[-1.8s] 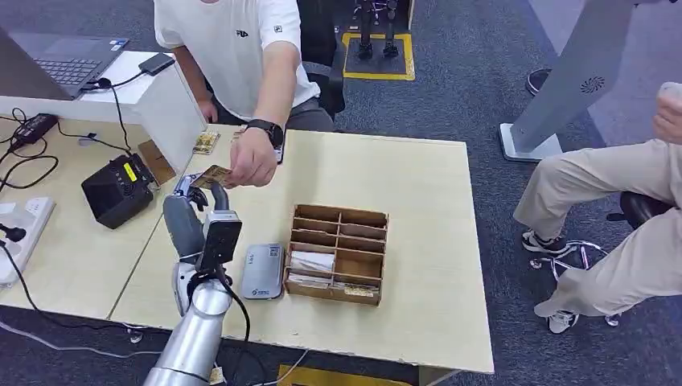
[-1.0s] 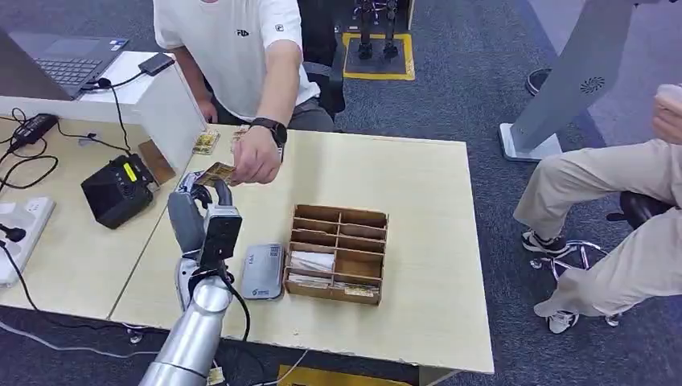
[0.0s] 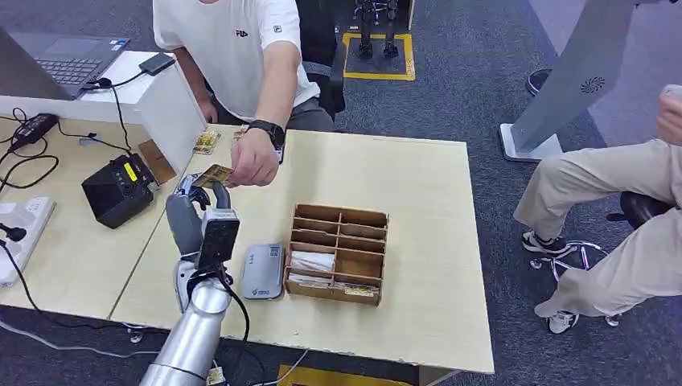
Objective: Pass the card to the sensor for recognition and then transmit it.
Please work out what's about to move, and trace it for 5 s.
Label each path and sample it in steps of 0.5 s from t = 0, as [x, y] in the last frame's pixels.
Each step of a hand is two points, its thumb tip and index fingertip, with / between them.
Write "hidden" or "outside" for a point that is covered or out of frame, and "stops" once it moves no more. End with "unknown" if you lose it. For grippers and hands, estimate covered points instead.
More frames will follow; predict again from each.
gold patterned card: [213, 176] [212, 176] [208, 176] [204, 177] [198, 178] [197, 177] [200, 177] [202, 165] [202, 146] [204, 134] [205, 140]
robot hand: [214, 183]/[197, 177] [212, 183]/[196, 177] [209, 183]/[191, 177] [205, 184]/[185, 178] [200, 183]/[177, 178] [199, 182]/[175, 176] [202, 182]/[177, 175] [212, 187]/[176, 172] [225, 194]/[170, 166] [232, 204]/[159, 164] [216, 221]/[131, 180]
human hand with watch on the right: [232, 173]/[228, 182] [231, 173]/[227, 182] [228, 172]/[224, 182] [224, 172]/[220, 183] [220, 171]/[215, 182] [221, 165]/[218, 177] [227, 163]/[224, 175] [225, 153]/[223, 164] [218, 134]/[217, 143] [212, 122]/[213, 129] [204, 134]/[208, 148]

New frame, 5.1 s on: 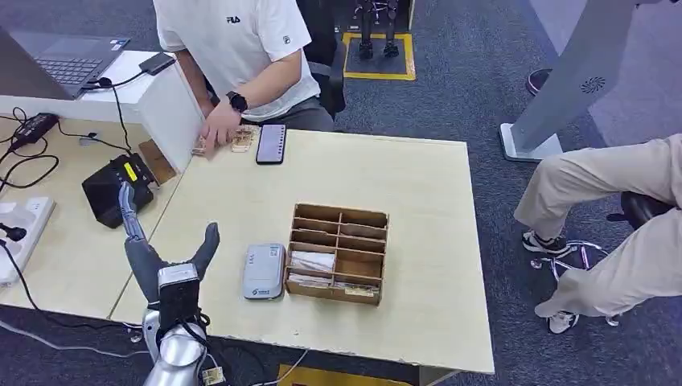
robot hand: [213, 224]/[126, 183] [200, 240]/[123, 200] [227, 263]/[151, 210] [253, 287]/[179, 219] [279, 310]/[208, 228] [328, 333]/[292, 245] [329, 325]/[322, 261] [320, 316]/[322, 260] [316, 312]/[320, 258] [311, 308]/[318, 256] [308, 304]/[316, 255]
human hand with watch on the right: [202, 136]/[207, 152] [196, 139]/[200, 152] [228, 141]/[233, 154] [261, 144]/[265, 155] [293, 146]/[297, 156] stops

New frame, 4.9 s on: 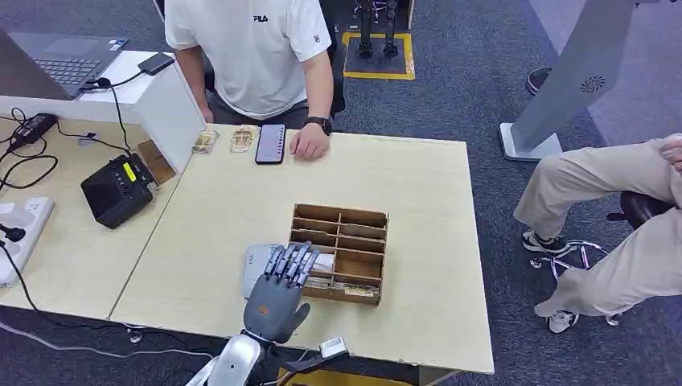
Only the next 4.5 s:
gold patterned card: [309, 282] [309, 282] [309, 282] [310, 279] [303, 256] [266, 214] [246, 175] [241, 164] [210, 140] [205, 144]
robot hand: [308, 305]/[317, 254] [306, 298]/[314, 258] [303, 290]/[309, 270] [302, 284]/[308, 276] [291, 262]/[296, 254] [251, 222]/[249, 214] [231, 185]/[225, 176] [233, 175]/[227, 162] [265, 190]/[204, 152] [235, 216]/[152, 182]
human hand with watch on the right: [292, 146]/[296, 156] [292, 146]/[296, 156] [292, 146]/[296, 156] [292, 146]/[296, 156] [292, 146]/[296, 156] [285, 144]/[294, 157] [267, 147]/[277, 164] [257, 159]/[257, 166] [212, 122]/[215, 131] [206, 118]/[208, 131]
bystander's hand: [675, 140]/[662, 149] [675, 140]/[663, 149] [676, 141]/[664, 149] [678, 132]/[670, 143] [679, 109]/[673, 119] [666, 77]/[644, 89] [638, 73]/[610, 88] [636, 80]/[607, 95] outside outside

